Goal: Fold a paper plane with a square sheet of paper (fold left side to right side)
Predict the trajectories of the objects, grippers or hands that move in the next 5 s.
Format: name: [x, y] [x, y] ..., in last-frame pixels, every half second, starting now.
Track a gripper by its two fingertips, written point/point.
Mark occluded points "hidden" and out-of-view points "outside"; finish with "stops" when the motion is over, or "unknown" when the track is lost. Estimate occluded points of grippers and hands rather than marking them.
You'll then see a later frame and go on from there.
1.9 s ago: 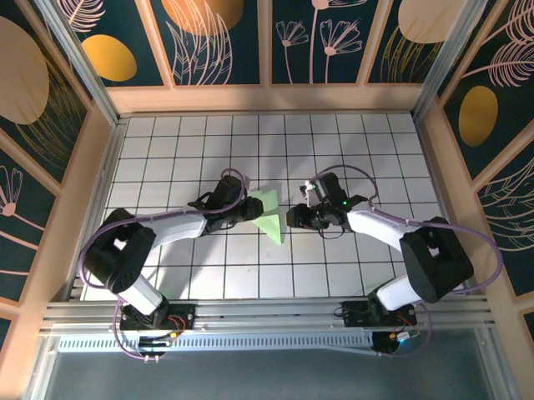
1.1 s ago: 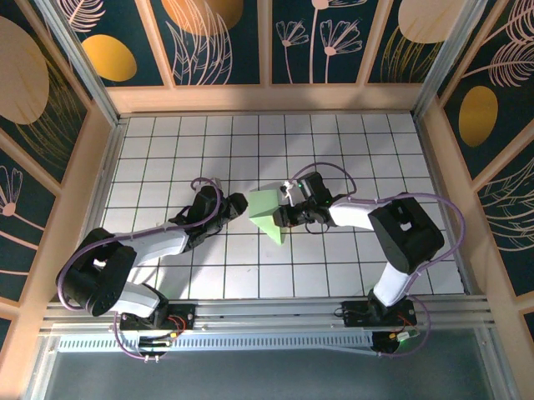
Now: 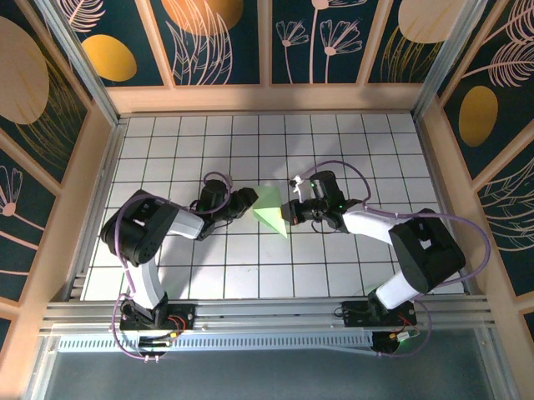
robot's left gripper: [251, 202]/[257, 196] [256, 193]/[256, 193] [257, 193]/[257, 193] [255, 194]/[255, 194] [257, 195]/[257, 195] [258, 196]/[258, 196] [258, 196]/[258, 196] [258, 197]/[258, 196] [257, 198]/[257, 198] [235, 191]/[240, 185] [221, 198]/[228, 192]
robot's right gripper: [280, 212]/[280, 212] [284, 210]/[285, 210] [286, 205]/[298, 203] [292, 204]/[306, 201] [267, 230]/[282, 223] [270, 233]/[284, 226] [271, 233]/[284, 226] [274, 231]/[282, 227] [278, 229]/[280, 228] stops

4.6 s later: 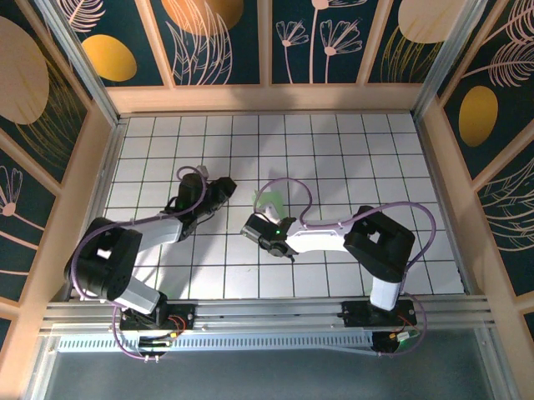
robot's left gripper: [229, 190]/[234, 184] [222, 201]/[229, 195] [224, 210]/[231, 204] [227, 212]/[233, 207] [243, 221]/[250, 216] [256, 219]/[263, 214] [260, 218]/[266, 213] stops

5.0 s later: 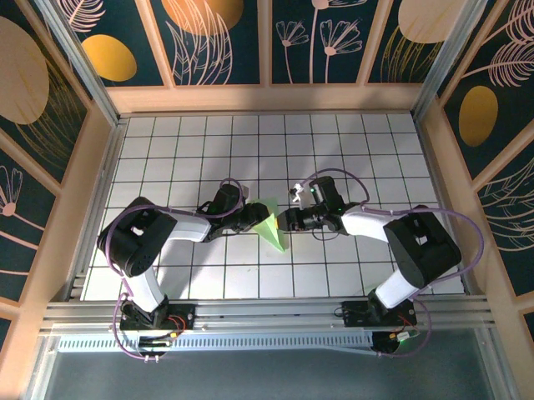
robot's left gripper: [260, 219]/[268, 214] [260, 219]/[268, 214] [260, 219]/[268, 214] [260, 219]/[268, 214] [260, 219]/[268, 214] [257, 217]/[266, 212] [262, 209]/[264, 208] [269, 213]/[269, 213] [266, 217]/[266, 216] stops

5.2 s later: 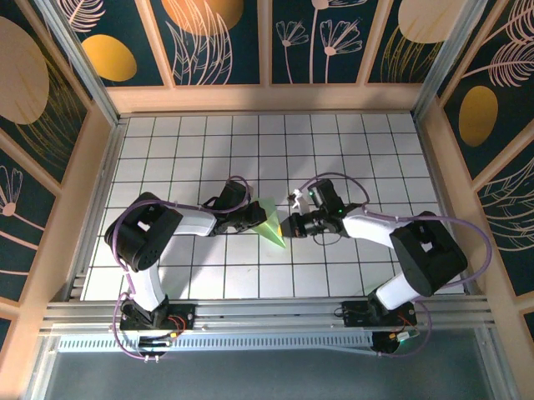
robot's right gripper: [279, 232]/[279, 232] [275, 244]/[275, 244] [274, 246]/[274, 246] [275, 248]/[275, 248] [277, 247]/[277, 247] [276, 237]/[276, 237] [274, 243]/[274, 243] [275, 243]/[275, 243] stops

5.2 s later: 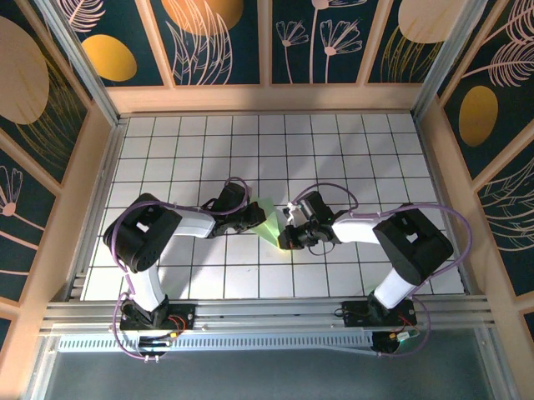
robot's right gripper: [279, 246]/[279, 246] [281, 248]/[281, 248] [284, 250]/[285, 250] [279, 236]/[279, 236] [278, 237]/[278, 237] [280, 238]/[280, 238] [280, 237]/[280, 237] [280, 237]/[280, 237] [280, 237]/[280, 237] [279, 236]/[279, 236] [278, 227]/[278, 227]

